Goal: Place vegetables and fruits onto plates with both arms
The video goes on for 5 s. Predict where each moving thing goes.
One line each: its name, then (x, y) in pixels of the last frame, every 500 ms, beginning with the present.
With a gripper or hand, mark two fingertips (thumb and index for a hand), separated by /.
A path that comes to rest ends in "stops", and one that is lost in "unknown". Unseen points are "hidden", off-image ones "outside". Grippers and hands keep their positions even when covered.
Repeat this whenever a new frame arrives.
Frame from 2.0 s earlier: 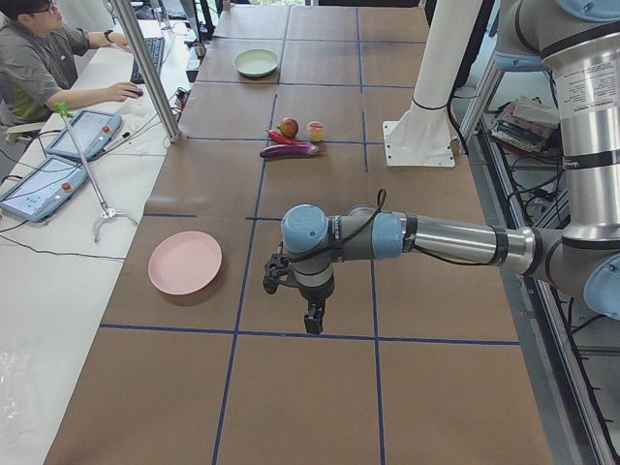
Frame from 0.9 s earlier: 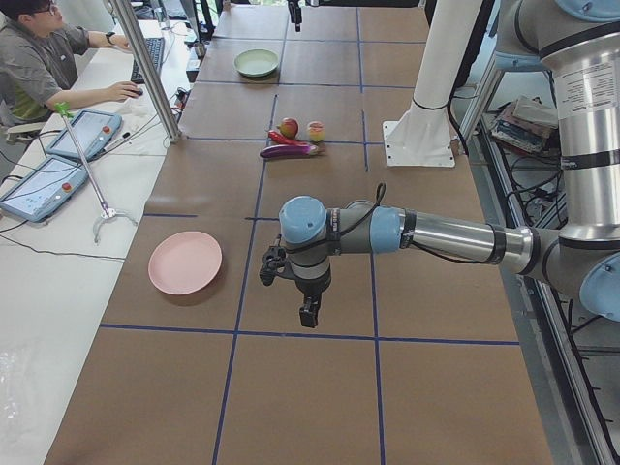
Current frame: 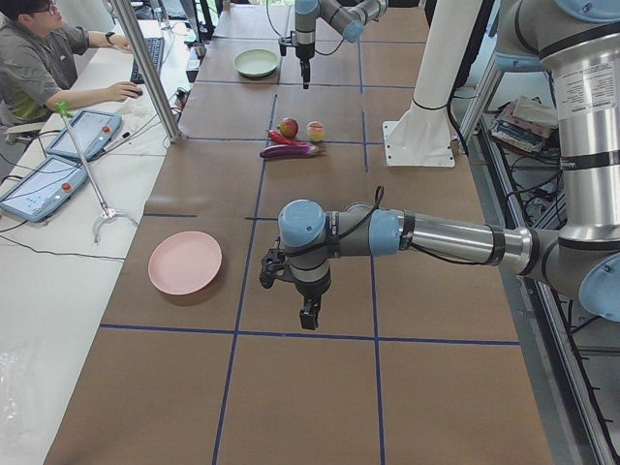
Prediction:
yellow-pink peach: (316, 131) (316, 131) (316, 131) (316, 131) (317, 128) (317, 122) (293, 87) (270, 65) (259, 55) stops
hand on the left: (126, 49)/(133, 48) (128, 59)/(134, 60) (129, 65)/(135, 66) (128, 67)/(135, 67) (126, 59)/(133, 59) (125, 50)/(132, 50) stops
robot's left gripper: (314, 325)/(322, 292) (314, 325)/(322, 292) (314, 325)/(322, 292) (314, 325)/(322, 292) (314, 326)/(322, 293) (315, 327)/(323, 294) (314, 327)/(322, 294) (313, 325)/(321, 292) (313, 325)/(322, 292) (313, 325)/(322, 292) (284, 303)/(298, 273)
robot's right gripper: (307, 104)/(305, 91) (311, 125)/(309, 111) (312, 134)/(310, 119) (311, 141)/(309, 125) (310, 146)/(308, 134) (312, 131)/(310, 119) (287, 100)/(286, 89) (263, 71)/(260, 61) (255, 67)/(251, 58) (259, 68)/(255, 59) (258, 54)/(253, 44)

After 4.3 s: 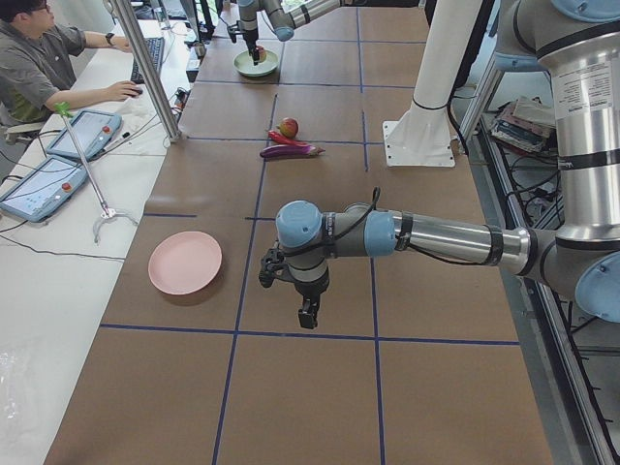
purple eggplant: (291, 151) hidden hidden hidden hidden (291, 151) (291, 151) (291, 152) (292, 152) (252, 174) (211, 204)
hand on the left: (125, 51)/(132, 50) (125, 51)/(132, 51) (125, 51)/(132, 51) (124, 51)/(131, 51) (112, 46)/(119, 44) (101, 42)/(107, 37) (89, 33)/(92, 28) (78, 24)/(77, 17) (66, 14)/(61, 7) stops
robot's left gripper: (313, 325)/(322, 292) (301, 316)/(311, 284) (259, 275)/(276, 247) (255, 229)/(268, 205) (282, 185)/(289, 165) (299, 161)/(300, 145) (305, 159)/(304, 144) (308, 158)/(308, 150) (306, 155)/(306, 149) (272, 169)/(269, 163) (222, 218)/(220, 212)
robot's right gripper: (257, 68)/(253, 59) (259, 61)/(254, 51) (261, 40)/(257, 30) (290, 17)/(286, 8) (316, 7)/outside stops

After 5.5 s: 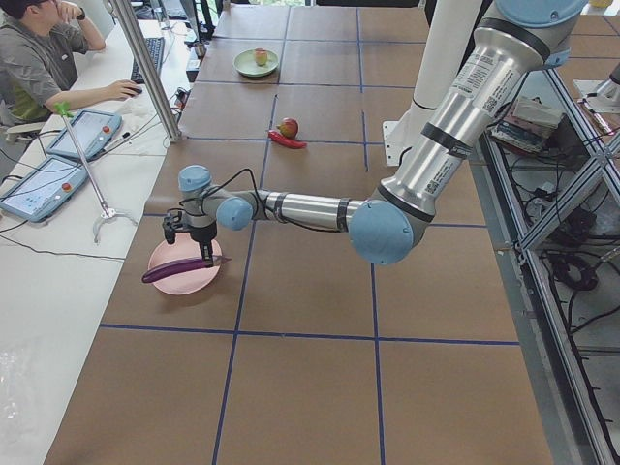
red pomegranate: (288, 128) (288, 128) (288, 128) (288, 128) (288, 128) (288, 128) (288, 128) (288, 128) (285, 125) (273, 108) (264, 93)
robot's left gripper: (209, 266)/(208, 259) (210, 273)/(210, 255) (204, 263)/(210, 237) (226, 247)/(232, 222) (235, 245)/(241, 219) (238, 245)/(243, 219) stops
robot's right gripper: (318, 8)/outside (318, 8)/outside (313, 8)/(309, 2) (297, 25)/(294, 18) (294, 62)/(292, 54) (293, 101)/(292, 89) (291, 119)/(290, 106) (289, 131)/(289, 117) (291, 139)/(289, 124) (283, 127)/(280, 116) (260, 90)/(255, 80)

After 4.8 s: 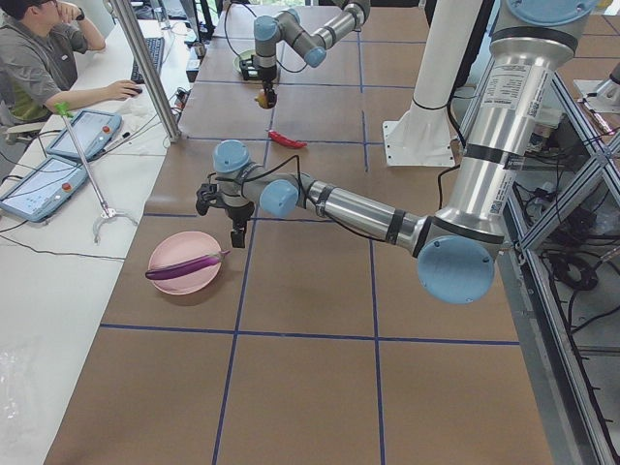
red pomegranate: (266, 99) (261, 85) (255, 72) (252, 64) stops
red chili pepper: (286, 140) (286, 140) (286, 140) (286, 140) (286, 140) (286, 140) (286, 140) (286, 140) (282, 141) (262, 144) (242, 147)
robot's left gripper: (241, 247)/(246, 222) (241, 247)/(246, 222) (241, 246)/(246, 221) (241, 243)/(247, 218) (251, 216)/(259, 193) (273, 177)/(280, 158) (279, 154)/(284, 138) (278, 146)/(282, 131) (280, 145)/(284, 133) (274, 142)/(275, 138) (241, 152)/(241, 147)
robot's right gripper: (271, 110)/(267, 99) (256, 70)/(250, 61) (258, 68)/(251, 60) (256, 69)/(250, 59) (251, 43)/(248, 33) (280, 23)/(277, 14) (300, 15)/(299, 6) stops

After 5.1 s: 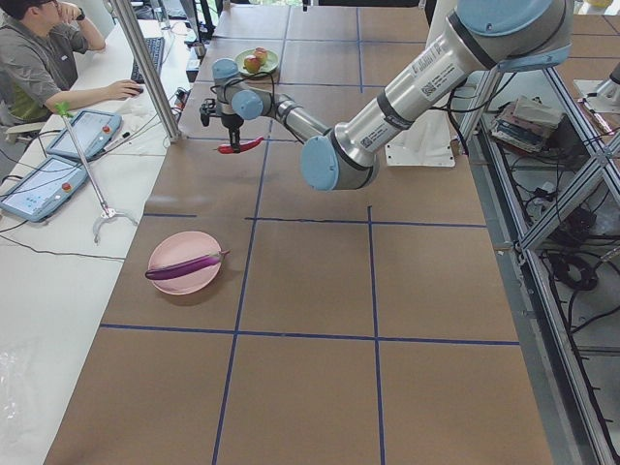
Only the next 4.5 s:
red chili pepper: (239, 147) (207, 202) (183, 241) hidden hidden hidden (186, 252) stops
robot's left gripper: (236, 155)/(236, 151) (190, 212)/(190, 207) (180, 253)/(181, 247) (182, 263)/(189, 245) (190, 285)/(203, 258) (231, 316)/(244, 285) (286, 350)/(294, 314) (301, 345)/(308, 310) stops
robot's right gripper: (305, 14)/(304, 6) (306, 15)/(305, 6) (307, 15)/(306, 7) (308, 15)/(306, 7) (310, 15)/(309, 7) (315, 13)/(314, 5) (322, 7)/outside stops

